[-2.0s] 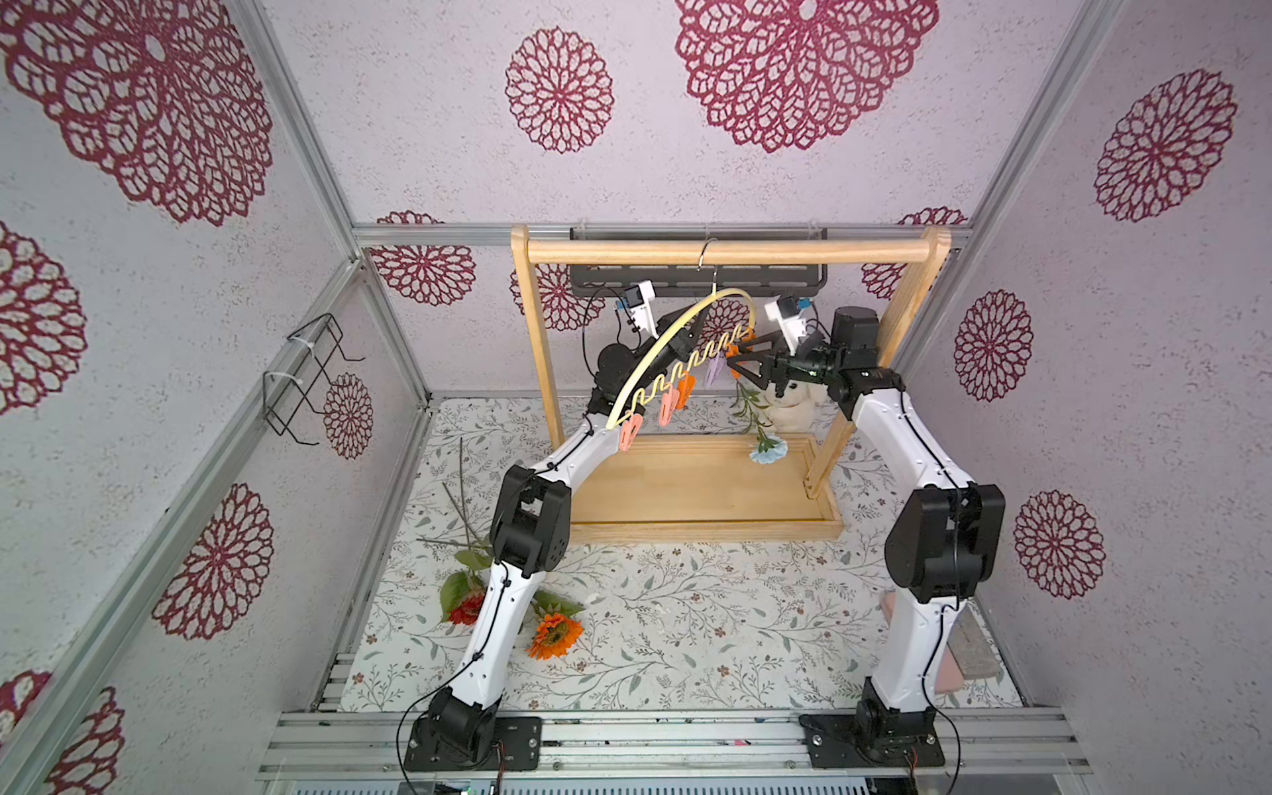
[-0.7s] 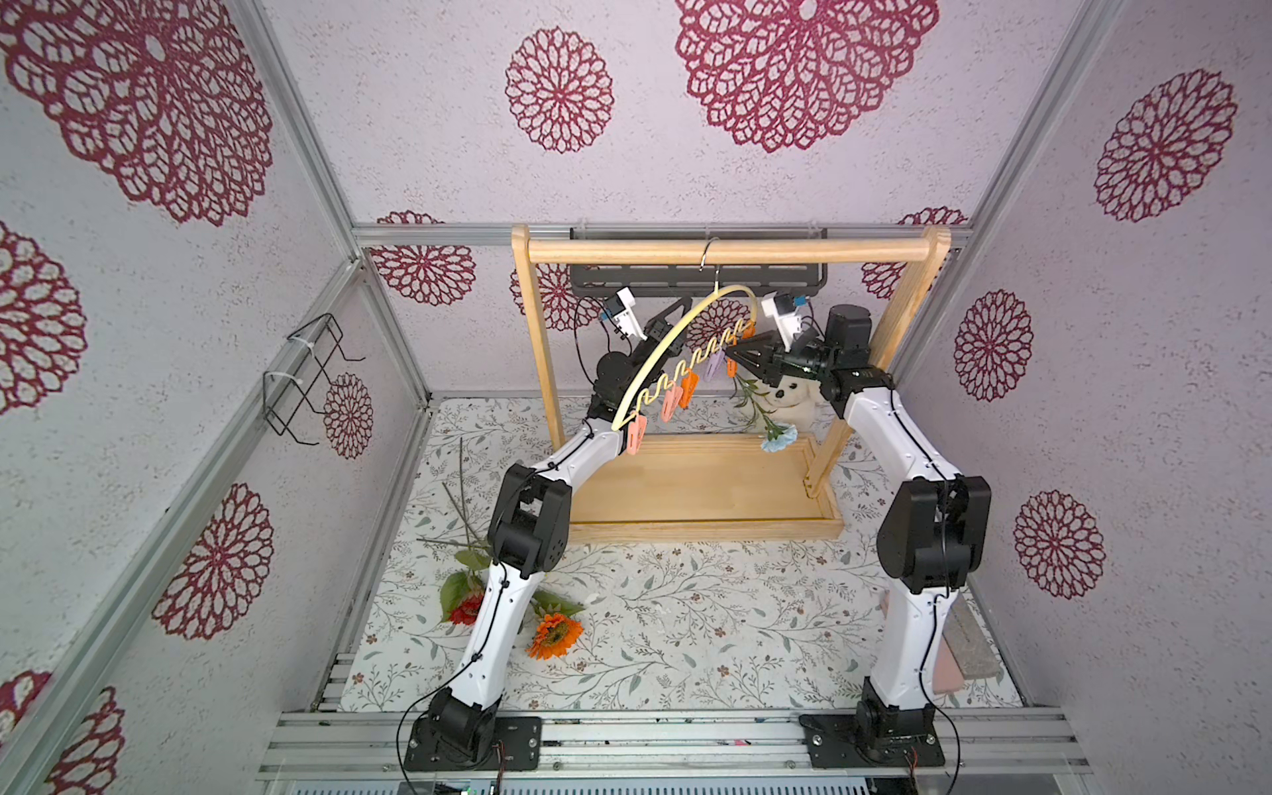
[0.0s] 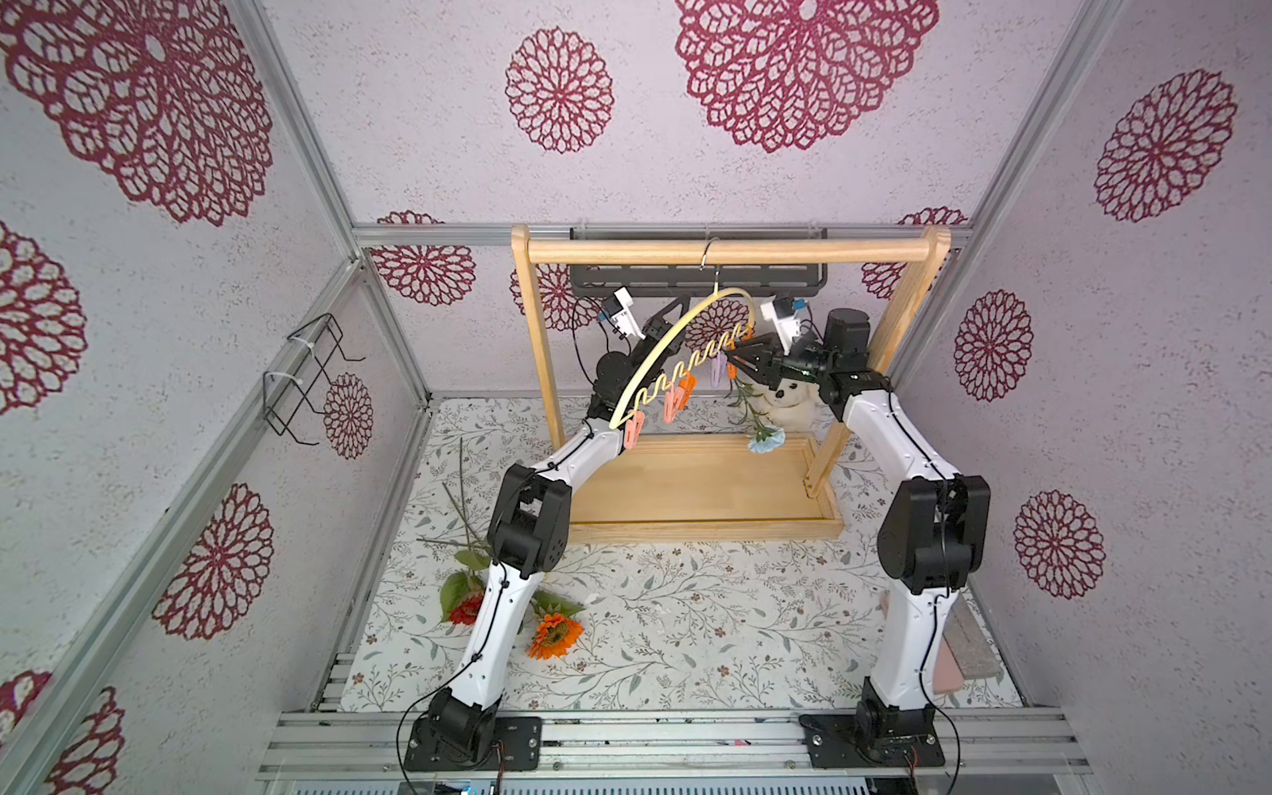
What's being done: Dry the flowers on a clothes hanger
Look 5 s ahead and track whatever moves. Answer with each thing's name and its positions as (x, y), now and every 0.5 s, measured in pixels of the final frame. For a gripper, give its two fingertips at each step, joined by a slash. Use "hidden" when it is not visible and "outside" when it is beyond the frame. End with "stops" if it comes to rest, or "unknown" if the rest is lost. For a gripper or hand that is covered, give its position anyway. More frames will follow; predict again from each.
yellow clothes hanger with pegs: (684, 356) (688, 354) (683, 355) (686, 365) (702, 368) (715, 363) stops
light blue flower: (753, 407) (767, 405) (749, 405) (722, 410) (688, 400) (673, 394) stops
robot's left gripper: (688, 296)/(688, 296) (688, 296)/(688, 296) (687, 296)/(688, 295) (680, 301)/(685, 298) (665, 321)/(677, 314) (657, 329)/(674, 323) (647, 345)/(666, 339) (624, 361)/(647, 358) (583, 411)/(616, 403) (500, 512)/(541, 480) (453, 559)/(480, 527)
robot's right gripper: (727, 354)/(732, 347) (726, 363)/(734, 352) (735, 368)/(747, 352) (754, 383)/(769, 367) (774, 400)/(794, 381) (779, 409)/(801, 392) (786, 414)/(810, 397) (790, 442)/(816, 427) (763, 512)/(786, 492) (683, 617)/(693, 579) (660, 617)/(668, 577)

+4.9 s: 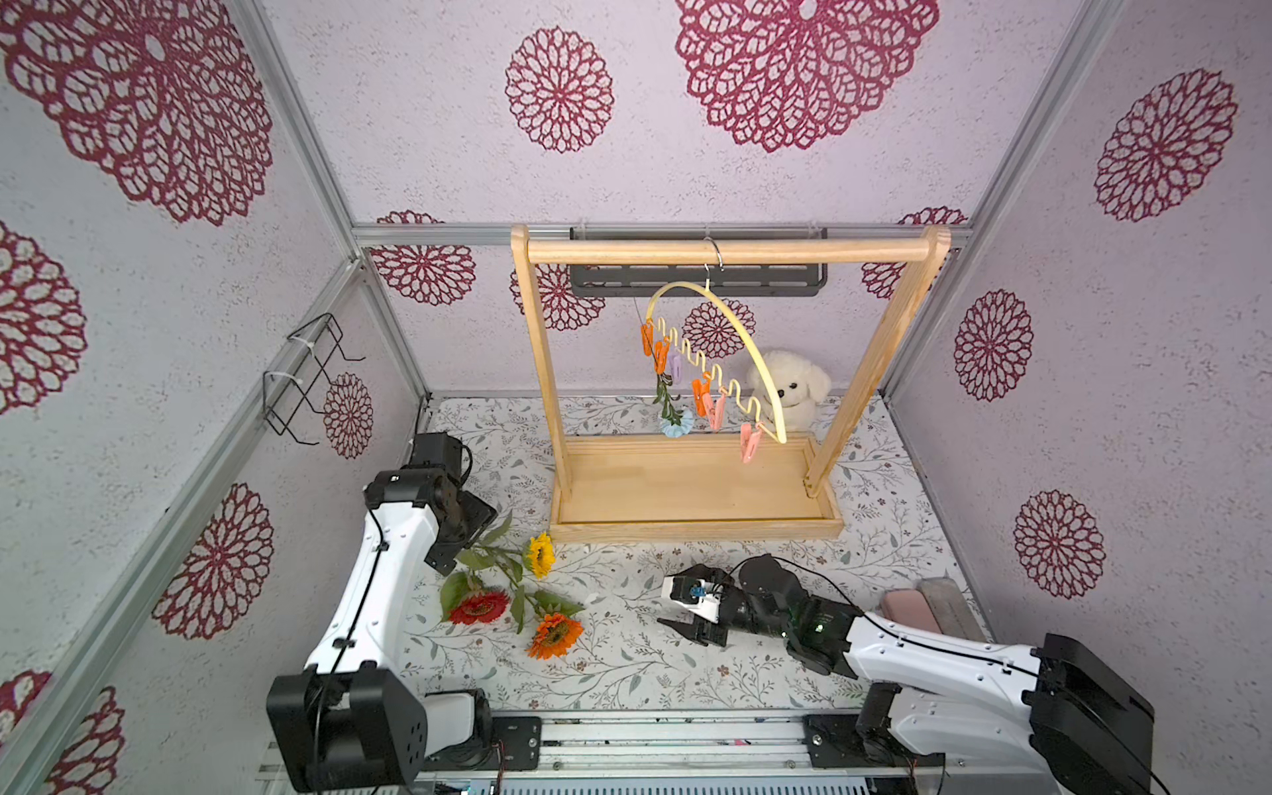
red flower with long stem: (467, 564) (467, 564) (469, 564) (479, 556) (485, 553) (487, 551) (487, 552) (487, 553) (489, 544) (514, 526) (569, 491)
robot's left gripper: (456, 562)/(484, 526) (457, 501)/(482, 488) (455, 505)/(476, 496) (467, 506)/(470, 505) (467, 496)/(471, 495) (470, 495)/(485, 486) (471, 509)/(482, 503) (476, 515)/(480, 513) (472, 498)/(474, 497) (482, 467)/(484, 466) (543, 458)/(545, 458)
robot's right gripper: (660, 621)/(667, 581) (662, 608)/(673, 569) (664, 603)/(675, 565) (658, 590)/(671, 552) (657, 584)/(670, 546) (657, 586)/(670, 548) (660, 588)/(672, 550) (660, 587)/(673, 549) (660, 587)/(673, 549) (658, 585)/(670, 544) (717, 561)/(730, 531)

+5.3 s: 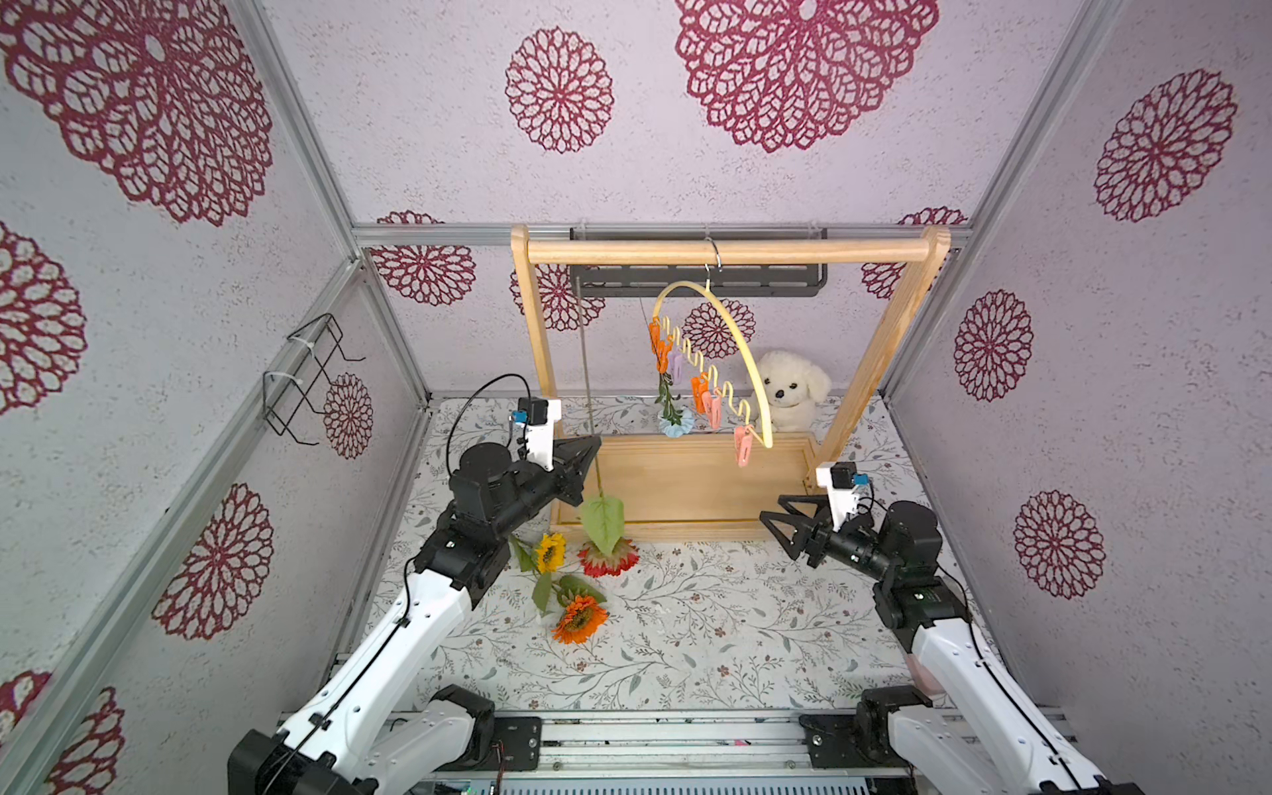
yellow clothes hanger with pegs: (713, 362) (713, 362) (709, 364) (697, 362) (684, 356) (690, 362) (700, 369) (705, 366) (709, 366) (705, 367) (692, 369)
light blue flower: (668, 390) (668, 390) (670, 390) (696, 389) (729, 392) (714, 400) (703, 393) (685, 390) (682, 390) (694, 392) (706, 394)
red flower with long stem: (598, 473) (626, 421) (633, 397) (638, 388) (647, 380) (657, 377) (662, 376) (664, 379) (667, 378) (673, 382) (675, 396)
robot's left gripper: (597, 440)/(599, 441) (617, 386)/(619, 386) (626, 358)/(629, 358) (629, 351)/(631, 351) (642, 342)/(644, 342) (648, 339)/(651, 339) (650, 335)/(652, 335) (652, 339)/(654, 339) (653, 336)/(655, 336) (653, 338)/(655, 338) (657, 357)/(659, 357)
robot's right gripper: (759, 516)/(776, 500) (763, 440)/(783, 423) (729, 437)/(747, 412) (682, 470)/(696, 434) (718, 455)/(739, 425) (727, 415)/(751, 392) (711, 403)/(729, 379) (697, 389)/(712, 370) (689, 394)/(701, 376) stops

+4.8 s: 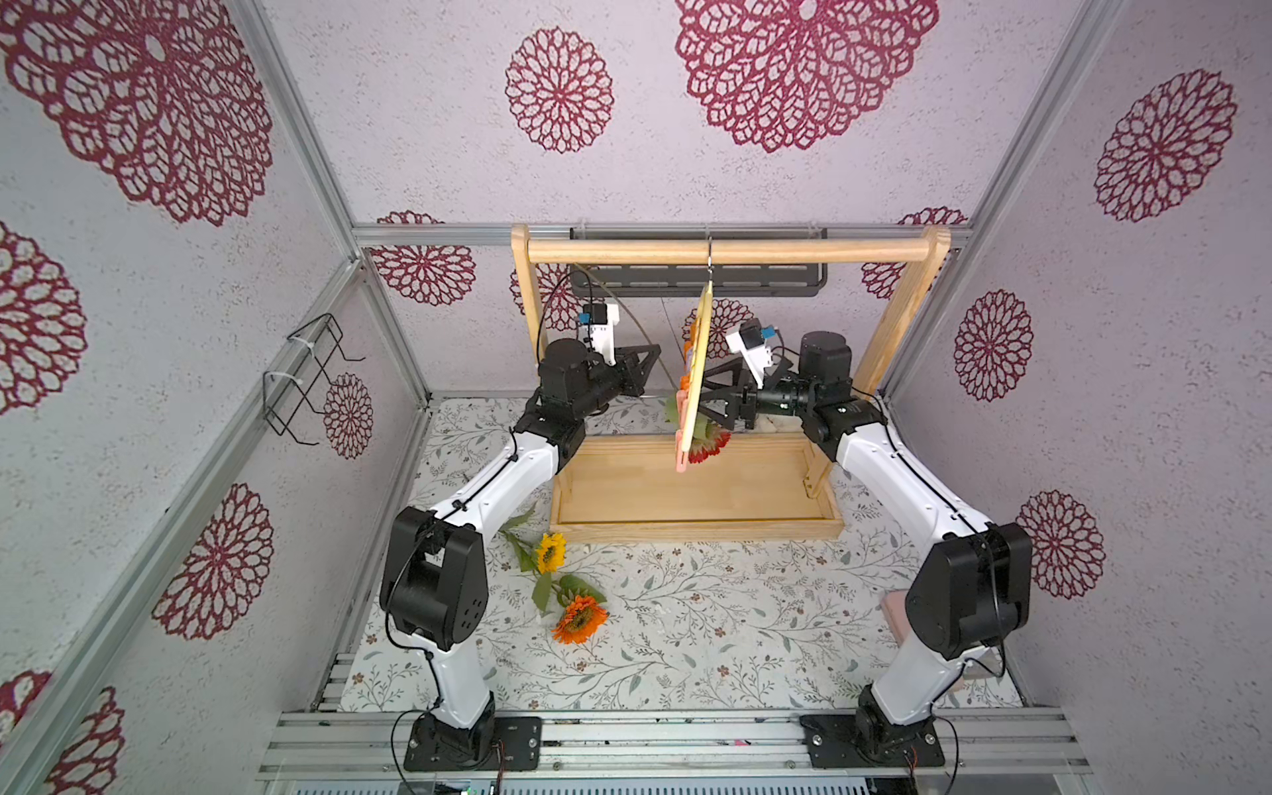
light blue flower: (704, 394) (710, 396) (721, 399) stops
robot's right gripper: (689, 400)/(696, 379) (691, 401)/(697, 379) (681, 395)/(689, 373) (678, 381)/(683, 370) stops

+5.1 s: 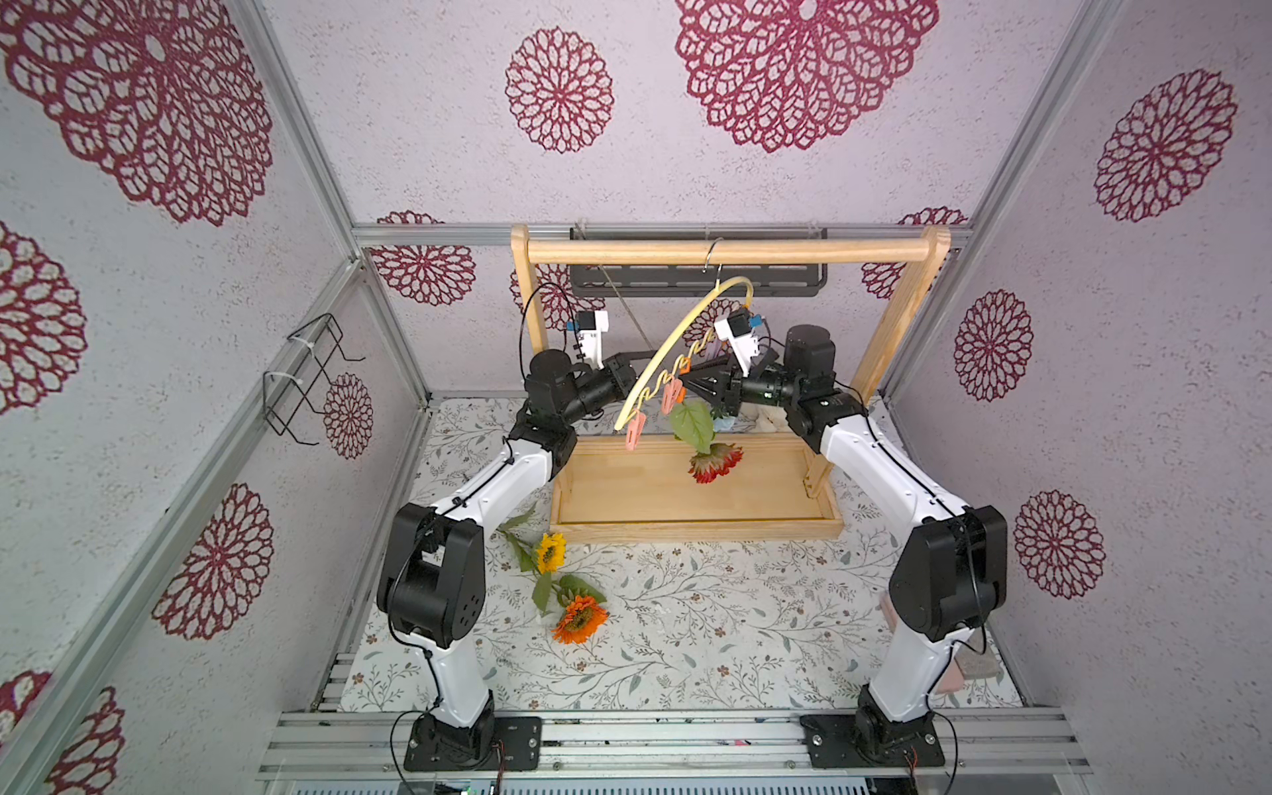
robot's left gripper: (660, 356)/(661, 355) (661, 357)/(662, 356) (662, 354)/(662, 353) (662, 355)/(663, 355) (663, 361)/(663, 361) (663, 362)/(664, 361) (663, 362)/(664, 362) (657, 363)/(664, 358) (637, 384)/(651, 376) (578, 444)/(604, 435) (485, 528)/(512, 498)
robot's right gripper: (680, 378)/(683, 373) (679, 380)/(684, 371) (681, 377)/(683, 372) (680, 378)/(684, 371) (681, 375)/(683, 371) (680, 377)/(684, 369) (679, 382)/(687, 368) (685, 389)/(697, 370) (708, 401)/(723, 382) (737, 442)/(759, 418) (761, 476)/(789, 443)

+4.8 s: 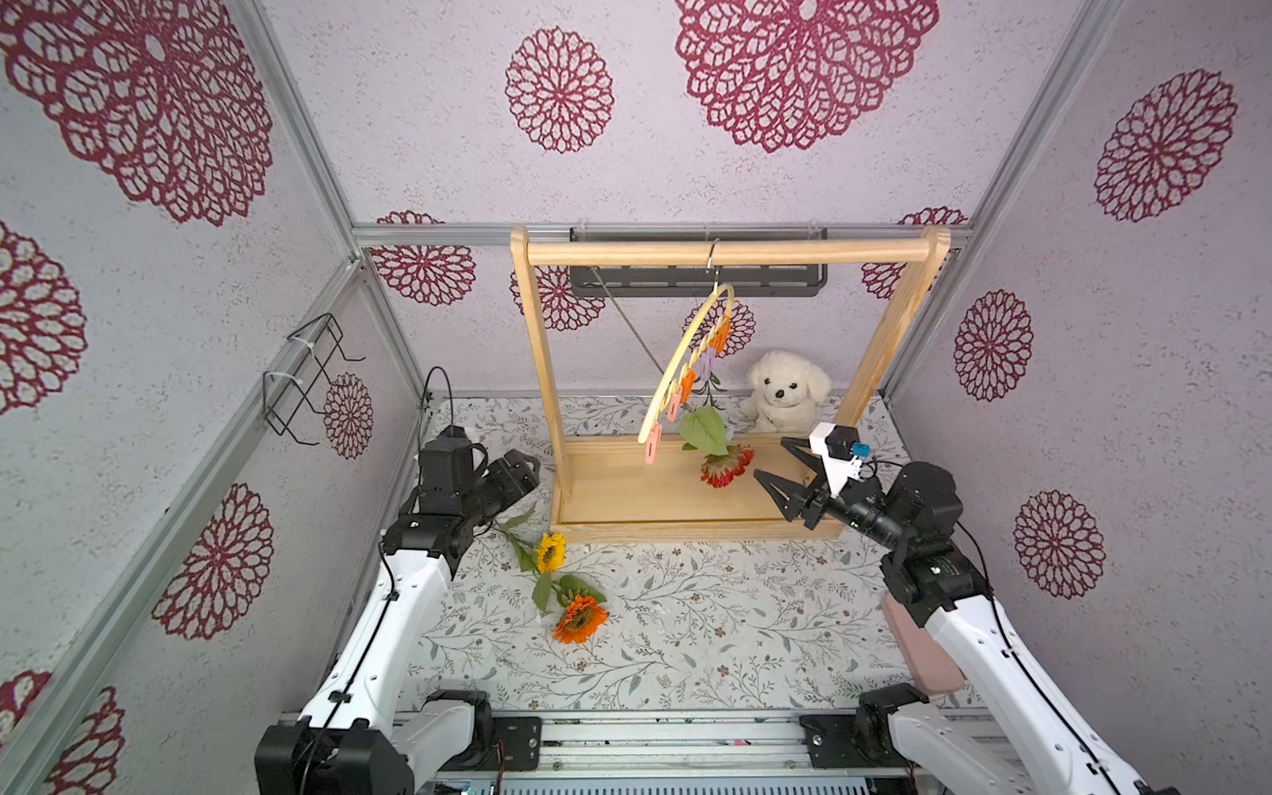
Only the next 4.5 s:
robot's left gripper: (509, 487)/(539, 463) (480, 528)/(500, 507) (480, 543)/(493, 529) (481, 539)/(489, 525) (487, 529)/(494, 514) (485, 518)/(493, 502) (494, 515)/(498, 508) (493, 510)/(494, 508) (492, 507)/(498, 497) (499, 527)/(506, 516)

